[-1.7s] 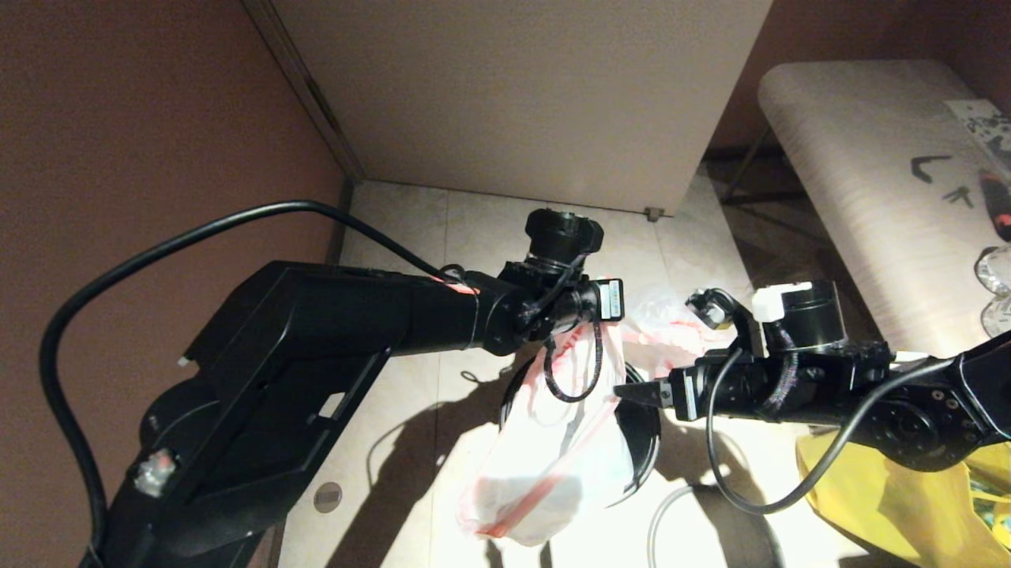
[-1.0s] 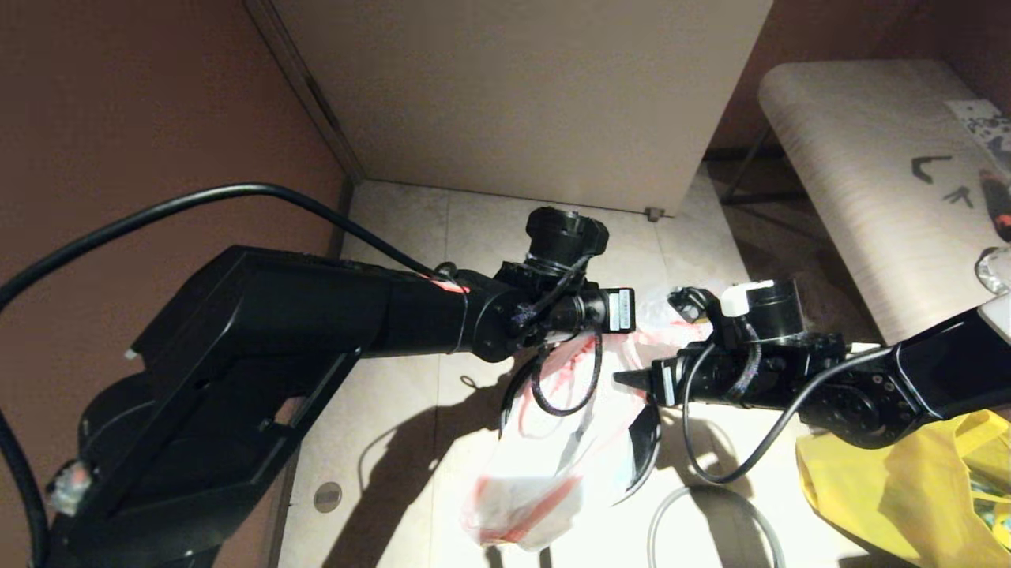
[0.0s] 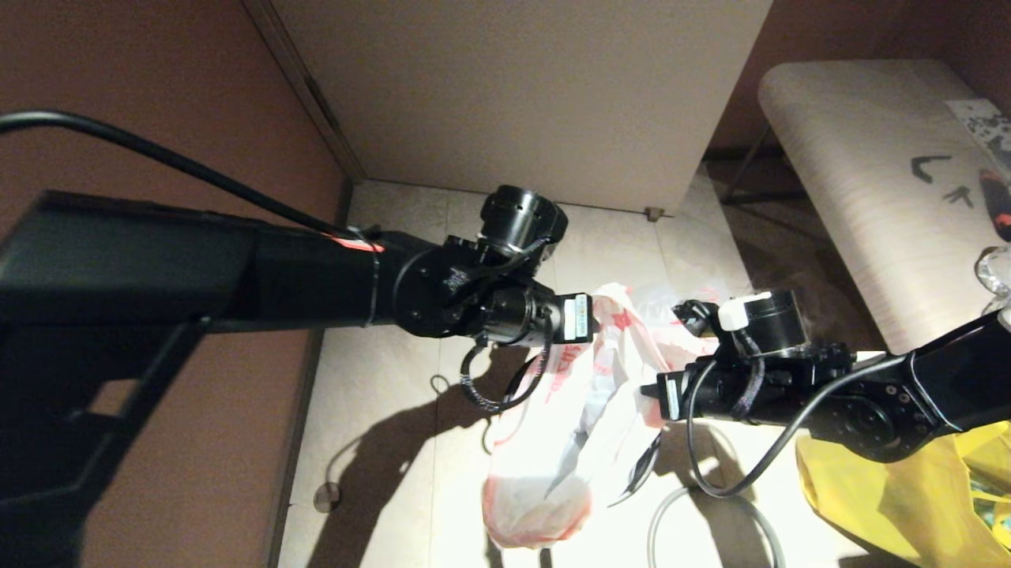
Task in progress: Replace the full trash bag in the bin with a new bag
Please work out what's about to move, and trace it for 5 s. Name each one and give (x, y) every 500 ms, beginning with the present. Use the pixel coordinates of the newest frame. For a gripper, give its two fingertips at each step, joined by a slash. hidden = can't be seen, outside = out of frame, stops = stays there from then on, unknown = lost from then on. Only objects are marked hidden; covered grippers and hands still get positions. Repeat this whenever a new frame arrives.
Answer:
white plastic bag with red print: (572, 417) (571, 405) (567, 401) (566, 401) (568, 401) (573, 402) (587, 407) (599, 422) (591, 439) (568, 420) (545, 402)
black round trash bin: (580, 429) (580, 429) (580, 429) (580, 429) (580, 429) (580, 429) (580, 429) (578, 428) (573, 423) (555, 405) (537, 387)
robot's left gripper: (554, 330)/(596, 329) (459, 473)/(531, 451) (446, 479)/(516, 432) (460, 491)/(528, 441) (459, 515)/(529, 467) (490, 512)/(528, 487) (519, 471)/(520, 470) (523, 472)/(524, 472) (514, 483)/(515, 483) (473, 431)/(474, 431) (437, 401)/(438, 401)
robot's right gripper: (645, 386)/(647, 386) (641, 352)/(642, 352) (629, 337)/(630, 338) (626, 337)/(628, 337) (621, 332)/(623, 332) (621, 333)/(622, 333) (656, 375)/(657, 374) (687, 457)/(688, 457) (655, 468)/(656, 468) (619, 429)/(620, 429) (586, 403)/(587, 403)

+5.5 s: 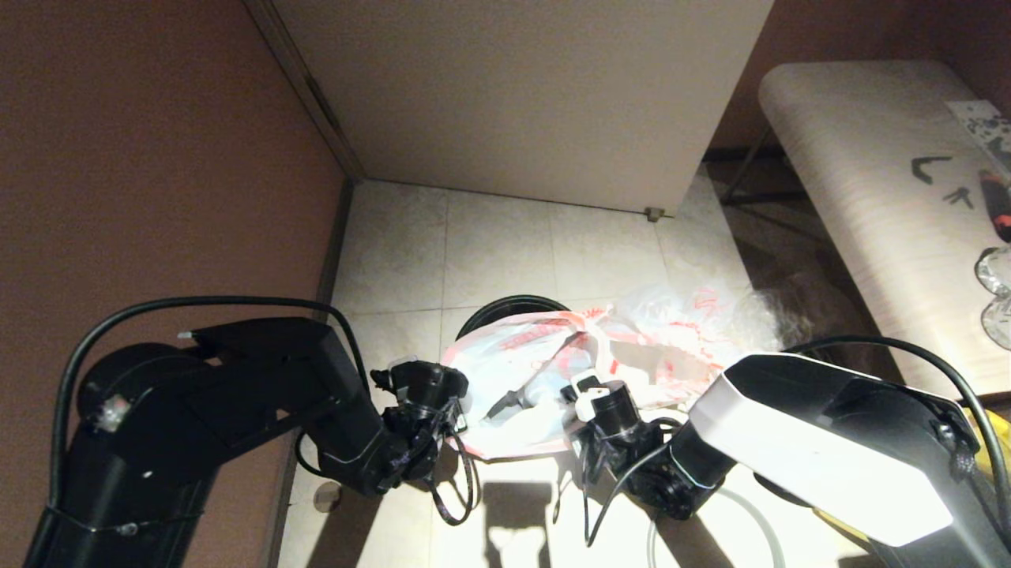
white plastic bag with red print: (523, 385) (521, 388) (520, 390) (522, 391) (525, 392) (519, 389) (505, 383) (494, 382) (493, 382) (494, 382) (494, 392)
black round trash bin: (520, 371) (519, 371) (518, 371) (520, 370) (522, 370) (519, 367) (508, 364) (495, 361) (494, 361) (494, 361) (494, 371)
robot's left gripper: (432, 414)/(433, 413) (436, 430)/(438, 430) (395, 433)/(436, 421) (418, 437)/(470, 412) (441, 427)/(494, 404) (452, 415)/(476, 405) (439, 388)/(445, 385) (426, 393)/(432, 390) (422, 395)/(427, 392) (422, 396)/(427, 393) (428, 404)/(434, 401)
robot's right gripper: (594, 418)/(595, 417) (600, 414)/(602, 413) (581, 420)/(615, 403) (576, 424)/(621, 402) (574, 425)/(624, 400) (572, 417)/(625, 391) (566, 426)/(624, 399) (552, 401)/(613, 375) (547, 406)/(576, 393) (556, 413)/(557, 413) (574, 395)/(575, 394)

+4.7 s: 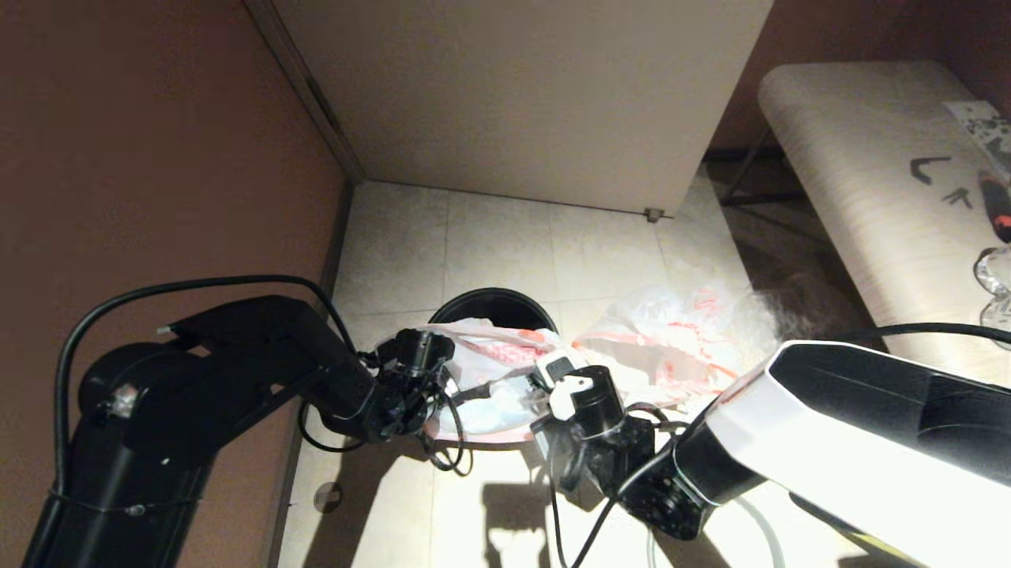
white plastic bag with red print: (494, 382) (498, 409) (506, 444) (511, 454) (510, 455) (511, 451) (514, 447) (518, 444) (521, 465) stops
black round trash bin: (494, 361) (500, 388) (512, 420) (519, 431) (523, 433) (523, 431) (524, 433) (524, 434) (529, 450) stops
robot's left gripper: (423, 397)/(429, 394) (430, 412)/(436, 409) (444, 457)/(450, 454) (449, 459)/(455, 457) (453, 451)/(460, 449) (456, 447)/(463, 446) (456, 452)/(463, 450) (460, 453)/(467, 452) (462, 459)/(469, 458) (465, 453)/(472, 453) (474, 450)/(480, 450)
robot's right gripper: (554, 401)/(555, 400) (584, 399)/(585, 398) (590, 442)/(591, 442) (597, 451)/(598, 451) (576, 438)/(577, 437) (585, 407)/(586, 406) (601, 368)/(602, 368) (600, 358)/(601, 357) (581, 381)/(582, 380) (557, 395)/(558, 394) (535, 382)/(536, 381)

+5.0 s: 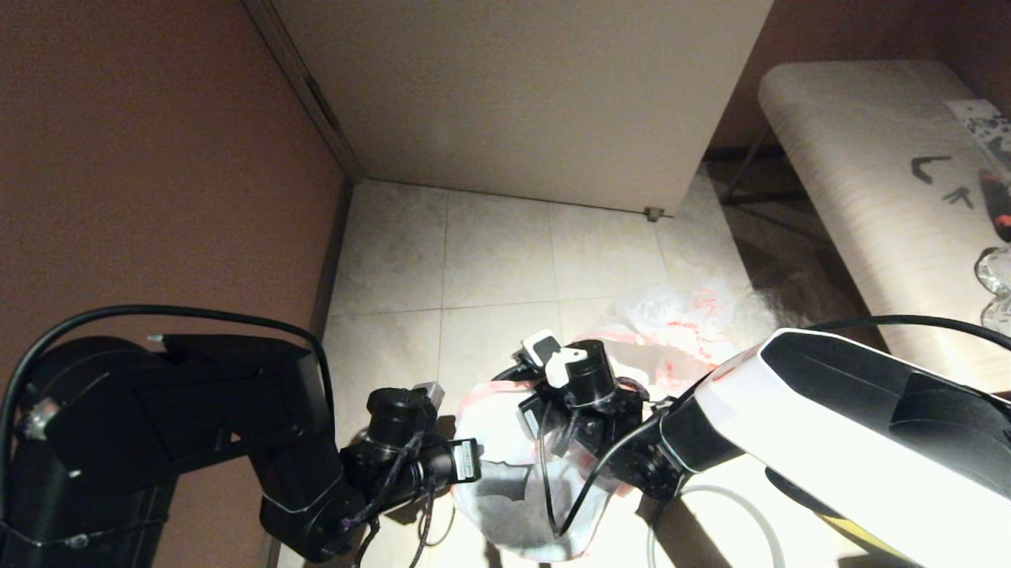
white plastic bag with red print: (528, 469) (533, 454) (535, 445) (534, 470) (536, 478) (539, 474) stops
black round trash bin: (532, 453) (535, 438) (534, 429) (535, 456) (538, 464) stops
robot's right gripper: (535, 382)/(536, 381) (536, 360)/(537, 359) (537, 350)/(538, 350) (532, 399)/(533, 398) (530, 407)/(531, 407) (526, 374)/(527, 374) (547, 357)/(548, 356) (544, 340)/(545, 340) (544, 386)/(545, 386) (551, 374)/(552, 374) (551, 375)/(552, 375)

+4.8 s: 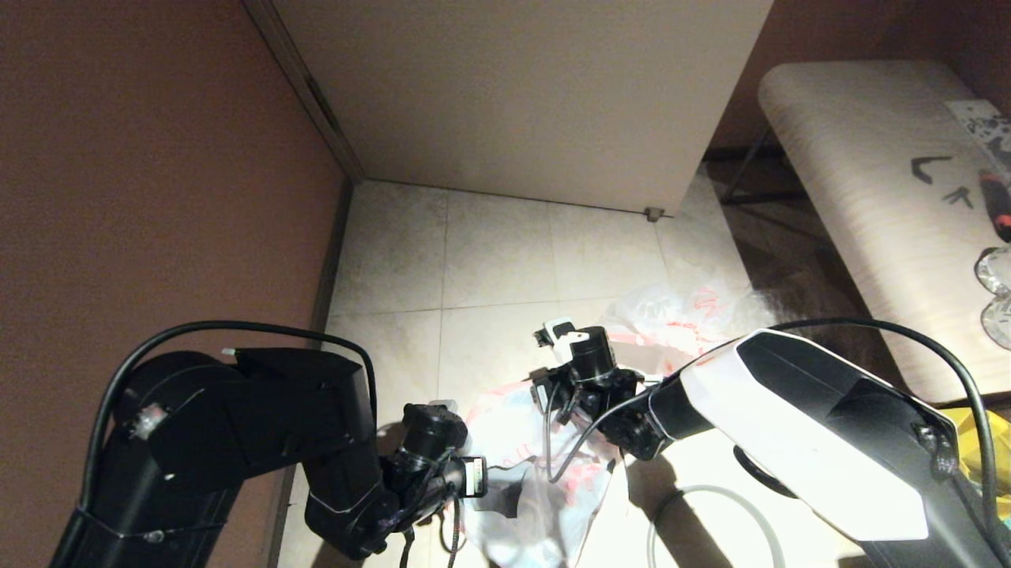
white plastic bag with red print: (542, 472) (542, 472) (542, 472) (542, 472) (542, 472) (542, 472) (542, 472) (542, 472) (538, 467) (533, 460) (534, 451)
black round trash bin: (540, 464) (540, 464) (540, 464) (540, 464) (540, 464) (540, 464) (540, 464) (540, 464) (538, 460) (534, 453) (534, 445)
robot's left gripper: (468, 466)/(474, 466) (468, 466)/(474, 466) (468, 464)/(475, 464) (469, 465)/(475, 465) (469, 465)/(475, 465) (469, 465)/(475, 465) (469, 465)/(475, 465) (469, 465)/(475, 465) (469, 465)/(475, 465) (467, 441)/(473, 441) (460, 427)/(466, 426)
robot's right gripper: (550, 369)/(551, 368) (554, 370)/(555, 370) (524, 370)/(525, 370) (539, 373)/(540, 372) (541, 364)/(573, 348) (540, 379)/(586, 356) (547, 387)/(591, 364) (568, 379)/(569, 379) (564, 361)/(565, 360) (573, 365)/(574, 365) (567, 369)/(568, 368)

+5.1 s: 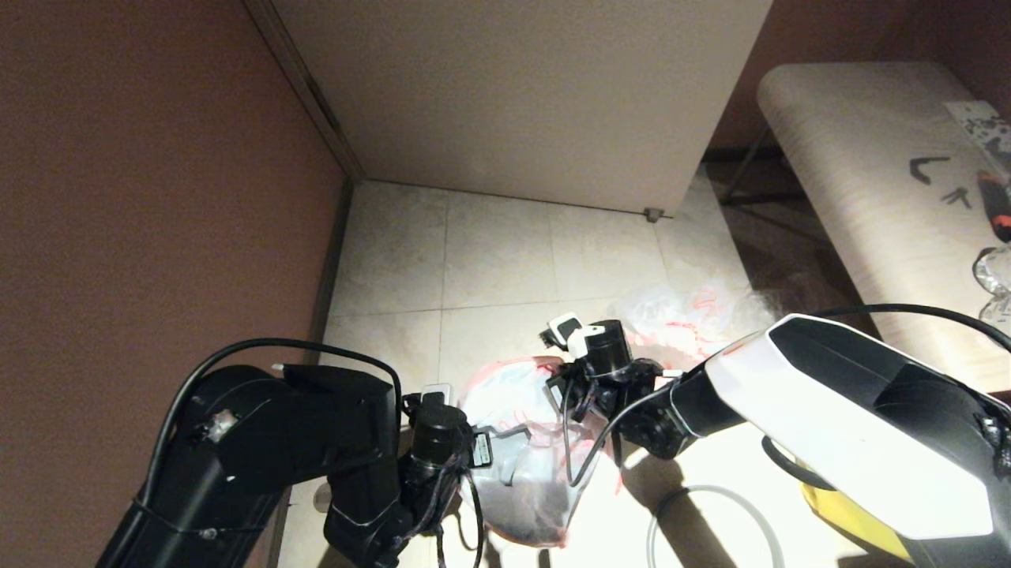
white plastic bag with red print: (534, 450) (531, 430) (530, 435) (529, 441) (531, 447) (532, 448) (532, 445) (530, 438) (522, 422) (514, 405) (503, 388)
black round trash bin: (534, 443) (531, 424) (531, 430) (531, 437) (532, 442) (532, 442) (532, 442) (530, 437) (522, 421) (514, 406) (503, 389)
robot's left gripper: (460, 423)/(466, 423) (456, 415)/(462, 414) (461, 428)/(467, 427) (466, 432)/(472, 431) (466, 432)/(472, 432) (466, 432)/(472, 432) (466, 433)/(472, 433) (465, 435)/(471, 435) (467, 437)/(473, 437) (446, 408)/(452, 407) (438, 398)/(443, 396)
robot's right gripper: (566, 370)/(567, 369) (550, 353)/(581, 336) (546, 339)/(592, 315) (544, 341)/(591, 316) (547, 353)/(594, 328) (557, 351)/(608, 339) (558, 332)/(609, 330) (556, 334)/(600, 337) (564, 314)/(602, 327) (578, 323)/(607, 321) (594, 337)/(595, 336)

